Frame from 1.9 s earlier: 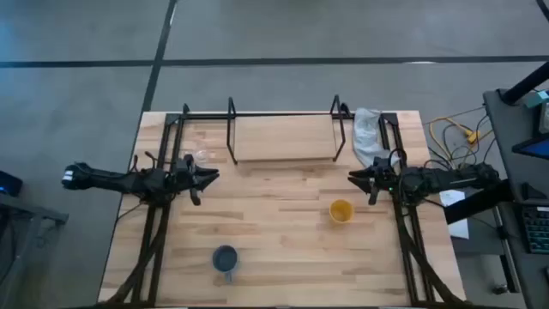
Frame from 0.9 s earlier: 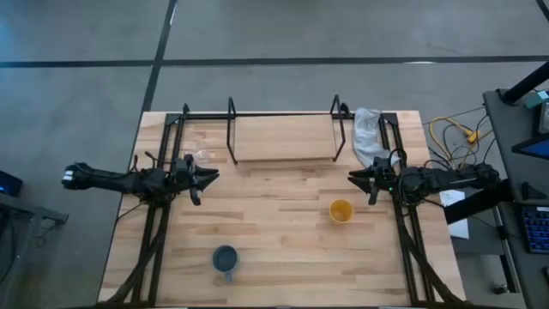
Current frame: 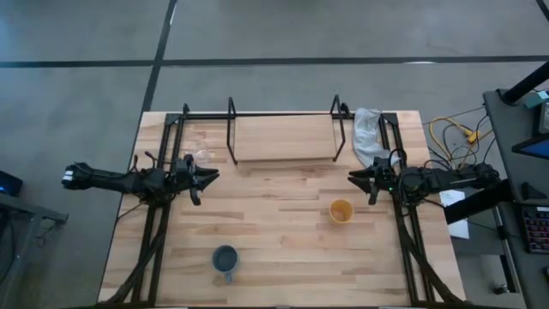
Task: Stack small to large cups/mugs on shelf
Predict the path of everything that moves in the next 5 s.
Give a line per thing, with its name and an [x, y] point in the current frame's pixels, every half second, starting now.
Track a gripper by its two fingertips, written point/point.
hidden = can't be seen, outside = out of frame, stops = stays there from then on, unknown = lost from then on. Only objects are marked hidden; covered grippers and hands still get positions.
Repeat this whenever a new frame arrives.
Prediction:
robot's left gripper: [219, 172]/[219, 175] [219, 172]/[219, 175] [219, 172]/[219, 175] [219, 172]/[219, 175] [217, 169]/[219, 172] [213, 159]/[214, 162] [201, 126]/[203, 130] [173, 105]/[175, 109] [179, 105]/[186, 113] [186, 143]/[191, 151] [183, 154]/[187, 164]
robot's right gripper: [348, 177]/[349, 173] [348, 177]/[349, 173] [348, 177]/[349, 173] [348, 177]/[349, 173] [348, 177]/[349, 173] [351, 179]/[350, 177] [358, 176]/[356, 173] [350, 174]/[349, 170] [331, 185]/[330, 177] [326, 191]/[326, 184] [323, 192]/[324, 185]

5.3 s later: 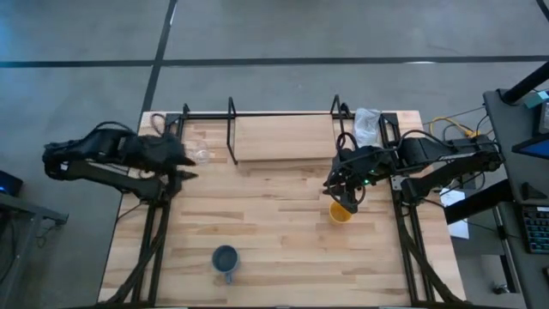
small clear glass cup: [200, 154] [200, 154] [200, 154] [200, 154] hidden hidden hidden hidden [196, 132] [229, 124] [261, 116]
robot's left gripper: [205, 167]/[206, 177] [196, 149]/[198, 158] [198, 140]/[202, 148] [203, 145]/[207, 152] [202, 143]/[206, 150] [202, 143]/[206, 151] [203, 147]/[207, 153] [201, 146]/[201, 146] [193, 129]/[193, 129] [212, 93]/[212, 93] [256, 115]/[256, 115]

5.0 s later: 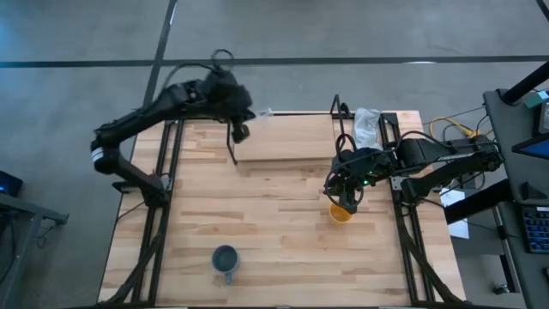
small clear glass cup: [261, 116] [258, 133] [255, 136] hidden hidden hidden hidden hidden [251, 134] stops
robot's left gripper: [256, 115]/[256, 115] [256, 135]/[256, 135] [257, 139]/[257, 139] [254, 135]/[254, 135] [253, 138]/[253, 138] [256, 136]/[256, 136] [257, 133]/[257, 136] [257, 127]/[258, 132] [245, 127]/[247, 133] [222, 183]/[222, 189] [216, 218]/[217, 224]
robot's right gripper: [324, 192]/[325, 187] [324, 192]/[325, 187] [324, 192]/[325, 187] [324, 192]/[325, 187] [324, 192]/[325, 187] [324, 192]/[324, 187] [324, 192]/[324, 187] [324, 192]/[324, 187] [328, 193]/[329, 188] [333, 194]/[334, 189] [333, 196]/[335, 191]

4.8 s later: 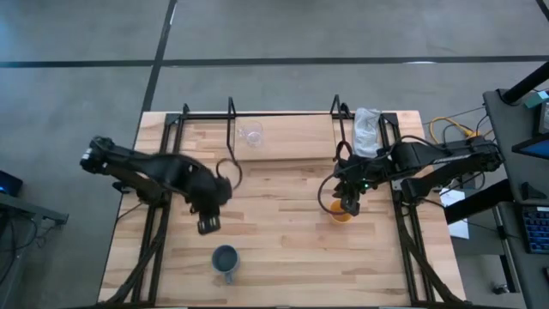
blue-gray mug: [226, 261] [226, 261] [226, 261] [226, 261] [226, 261] [241, 248] [255, 222] [269, 178] [280, 141] stops
robot's left gripper: [219, 210]/[220, 216] [225, 232]/[227, 238] [220, 243]/[221, 249] [223, 246]/[225, 251] [225, 244]/[227, 250] [230, 244]/[230, 244] [258, 200]/[258, 200] [281, 142]/[281, 142] [287, 126]/[287, 126] [294, 123]/[294, 123] [286, 124]/[286, 124]

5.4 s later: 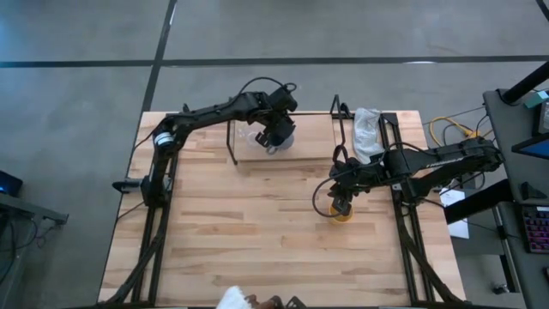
robot's left gripper: [285, 125]/[285, 125] [284, 127]/[284, 127] [287, 124]/[286, 126] [287, 124]/[286, 126] [287, 120]/[286, 122] [288, 119]/[287, 121] [292, 115]/[291, 118] [294, 119]/[293, 122] [295, 125]/[295, 126] [297, 126]/[297, 126] [292, 121]/[292, 121]
robot's right gripper: [328, 194]/[330, 190] [321, 175]/[324, 171] [318, 161]/[322, 158] [319, 157]/[322, 154] stops

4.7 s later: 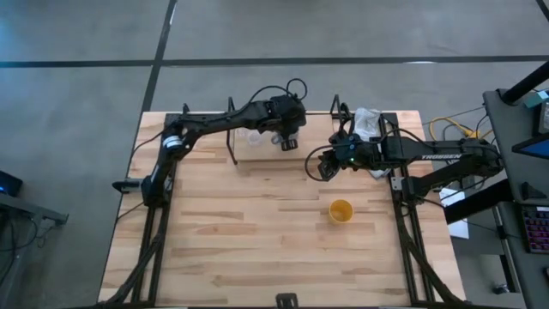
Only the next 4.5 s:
robot's left gripper: [294, 124]/[294, 124] [293, 123]/[293, 123] [295, 128]/[295, 128] [297, 133]/[297, 133] [294, 133]/[294, 133] [291, 126]/[291, 126] [298, 139]/[298, 139] [290, 124]/[290, 127] [289, 122]/[290, 128] [287, 120]/[288, 127]
robot's right gripper: [319, 156]/[323, 153] [319, 157]/[323, 154] [319, 156]/[323, 153] [319, 156]/[323, 153] [319, 156]/[323, 153] [320, 156]/[323, 153] [317, 171]/[320, 167] [347, 204]/[349, 200] stops

